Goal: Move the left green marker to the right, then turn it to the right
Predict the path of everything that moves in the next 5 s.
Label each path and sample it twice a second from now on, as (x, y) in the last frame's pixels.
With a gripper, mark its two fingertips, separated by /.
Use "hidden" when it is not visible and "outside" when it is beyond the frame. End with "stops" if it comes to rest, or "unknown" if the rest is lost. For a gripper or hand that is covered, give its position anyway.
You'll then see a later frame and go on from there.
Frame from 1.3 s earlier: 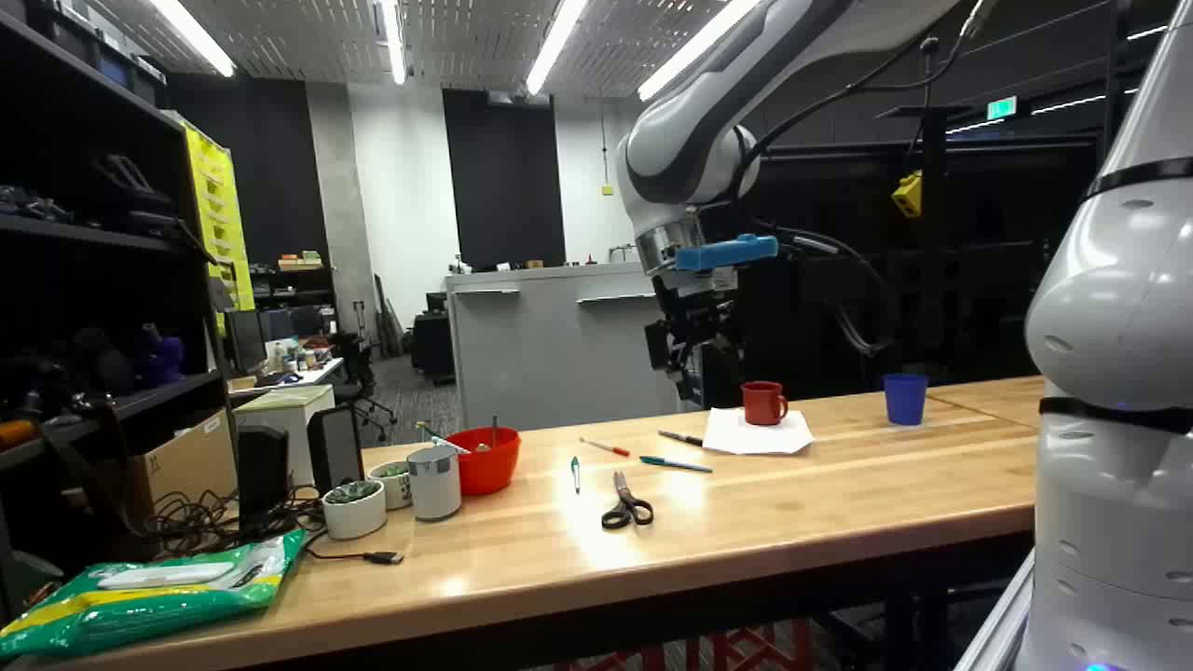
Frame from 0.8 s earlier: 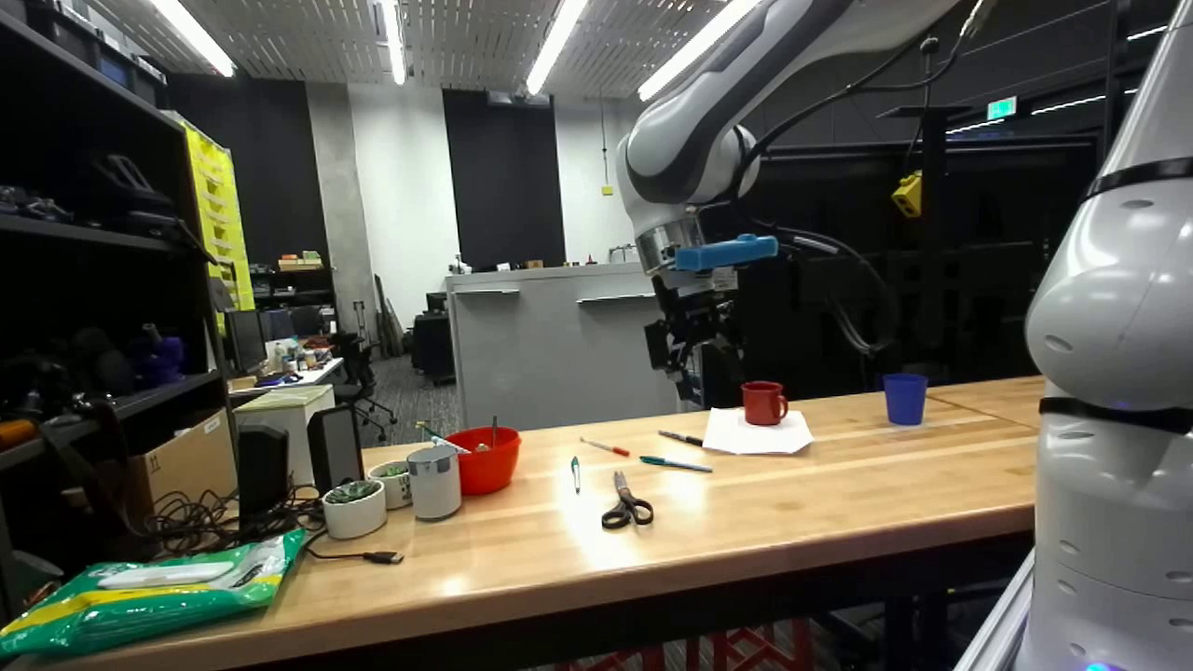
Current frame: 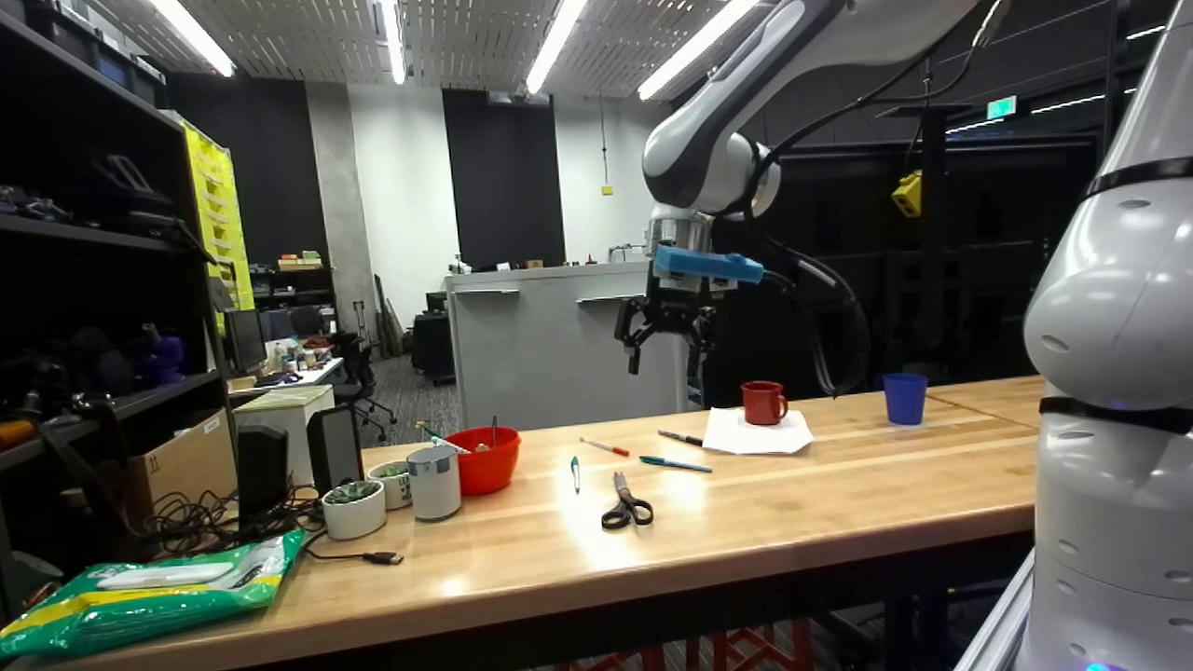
gripper: (689, 380)/(635, 377) (685, 377)/(631, 372) (683, 377)/(630, 372) (677, 397)/(625, 394) (661, 419)/(611, 418) (645, 430)/(596, 429) (633, 442)/(586, 442) (625, 450)/(578, 451) (618, 459)/(572, 460) (612, 465)/(566, 466) (609, 469)/(564, 470)

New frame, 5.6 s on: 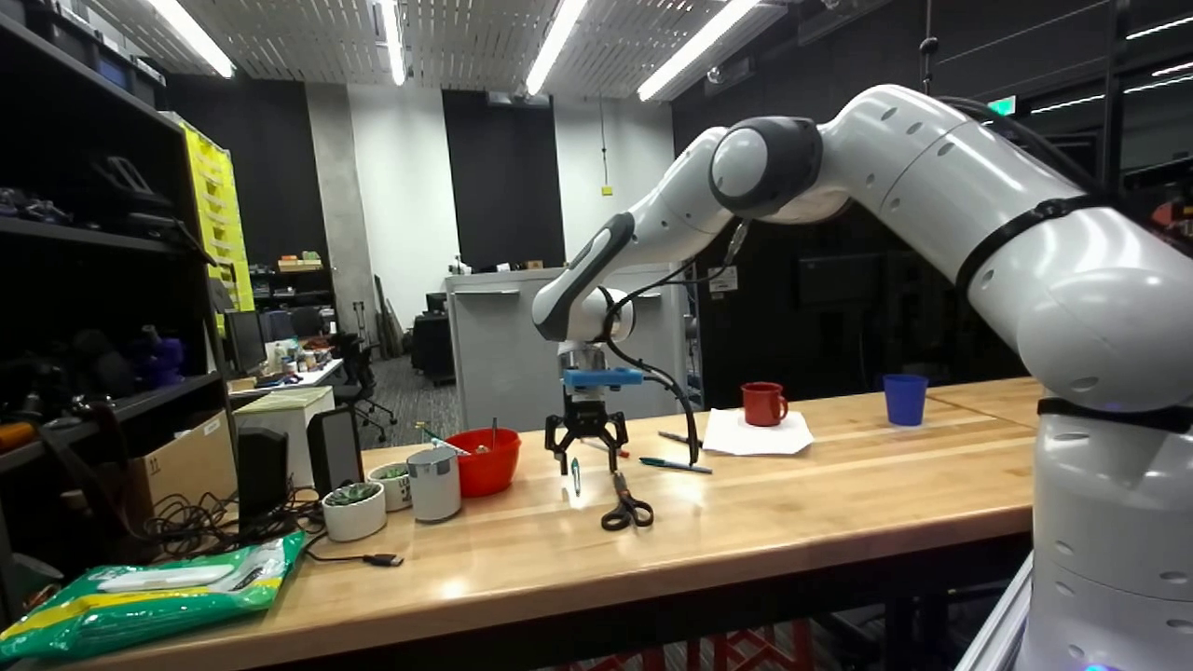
green marker: (576, 473) (576, 473) (586, 475) (591, 475) (577, 449) (614, 429) (671, 414) (716, 405) (737, 407) (759, 409) (784, 413)
gripper: (613, 470)/(568, 475) (617, 466)/(574, 475) (605, 471)/(581, 476) (595, 473)/(589, 474) (576, 449)/(571, 450) (594, 408)/(588, 408) (661, 389)/(655, 389) (727, 409)/(720, 408) (747, 417)/(740, 415) (753, 410)/(746, 409) (786, 409)/(780, 408)

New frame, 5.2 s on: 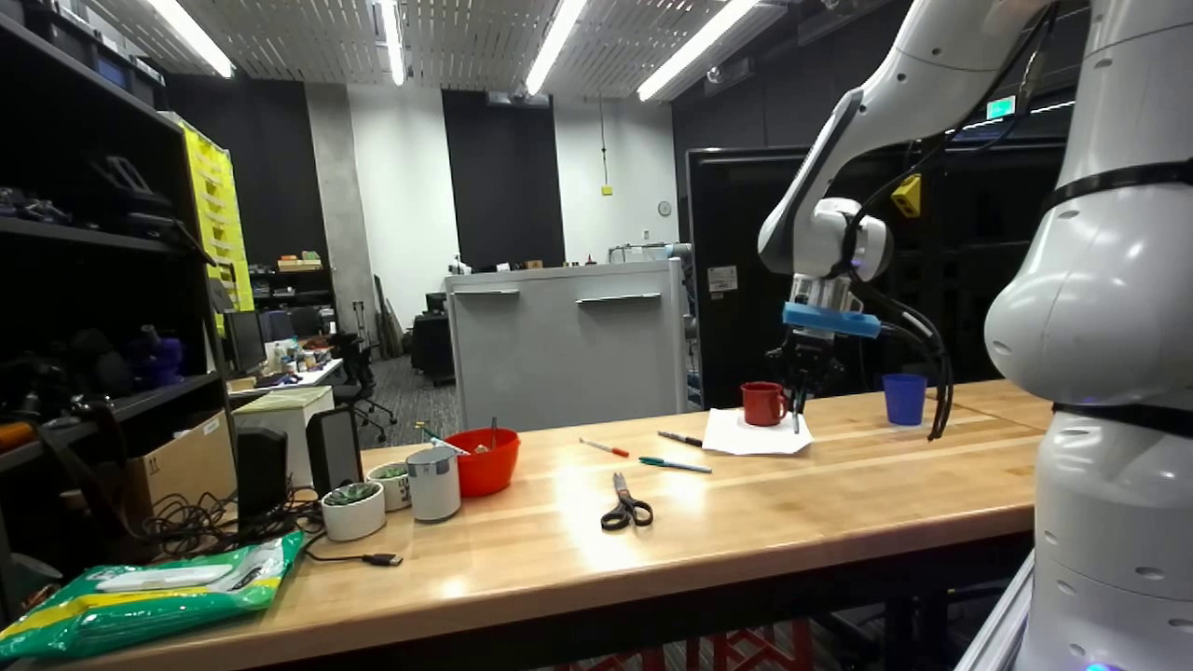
green marker: (796, 416) (829, 424) (856, 436) (879, 457) stops
gripper: (798, 414)/(791, 412) (832, 425)/(825, 424) (857, 438)/(850, 436) (883, 460)/(876, 458) (880, 462)/(855, 455) (834, 432)/(785, 424) (856, 419)/(800, 417) (871, 398)/(814, 396) (875, 400)/(817, 398) (915, 408)/(855, 409) (919, 431)/(889, 432)

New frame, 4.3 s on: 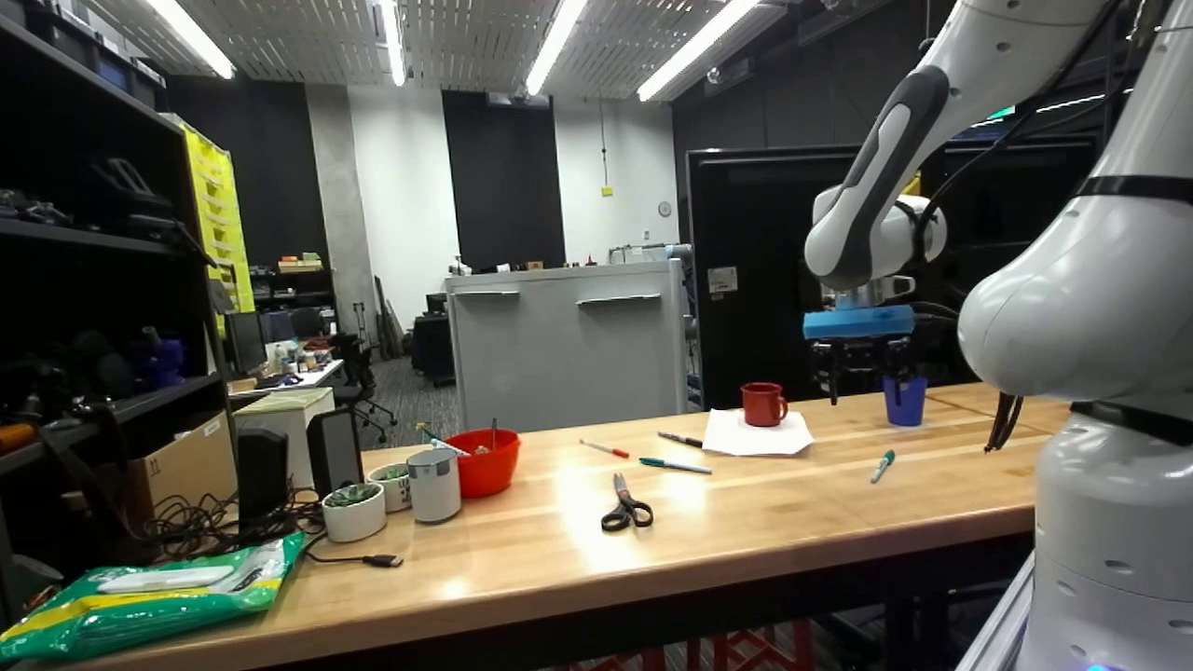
gripper: (896, 403)/(837, 403) (921, 420)/(874, 421) (913, 441)/(902, 441) (908, 456)/(907, 456) (908, 470)/(908, 470) (907, 479)/(906, 479) (903, 483)/(902, 483) (900, 482)/(899, 482) (890, 479)/(890, 479) stops

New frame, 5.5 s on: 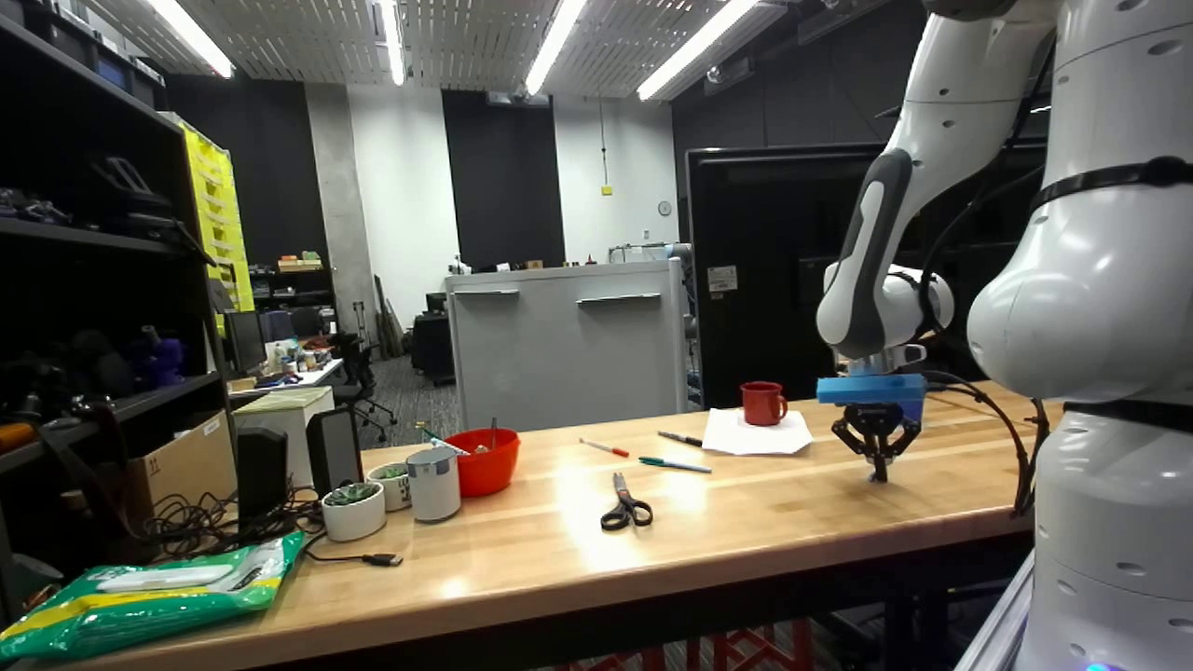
gripper: (883, 478)/(883, 478) (876, 476)/(875, 476) (862, 472)/(861, 472) (854, 467)/(853, 467) (848, 463)/(847, 463) (846, 462)/(845, 462) (845, 460)/(844, 460) (843, 459)/(843, 459) stops

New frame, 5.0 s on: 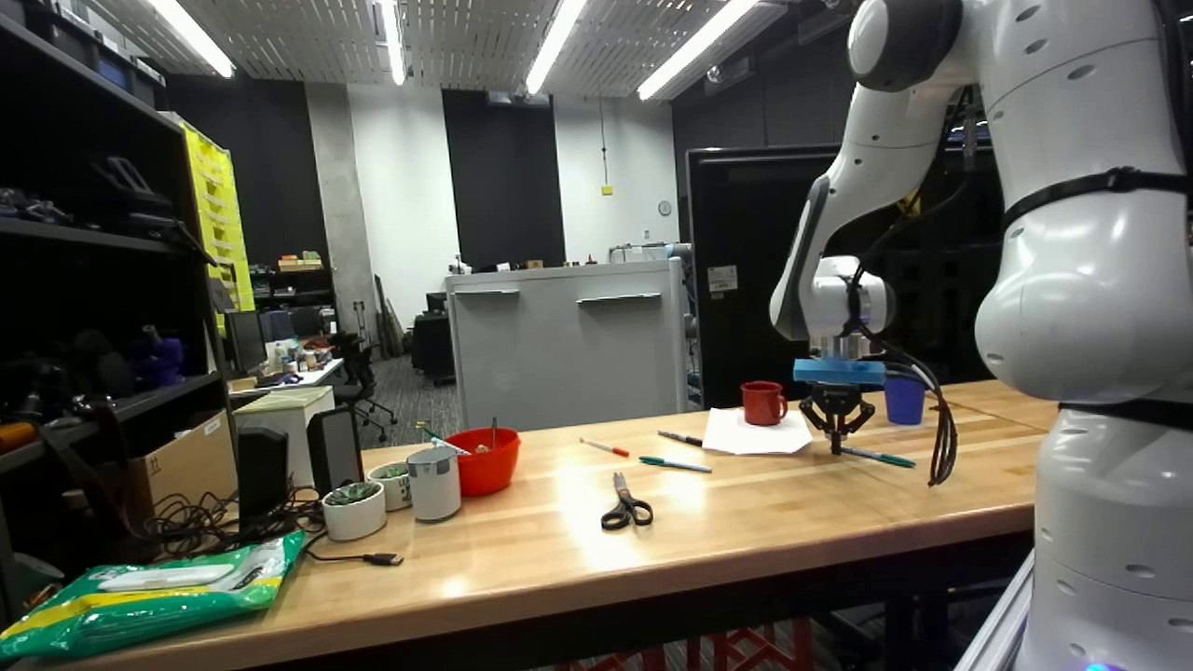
gripper: (837, 453)/(837, 453) (837, 451)/(837, 451) (837, 450)/(837, 450) (838, 449)/(838, 449) (840, 449)/(839, 449) (841, 448)/(840, 448) (842, 447)/(842, 447) (846, 445)/(846, 445) (859, 430)/(859, 430) (863, 418)/(862, 418) (857, 399)/(856, 399)

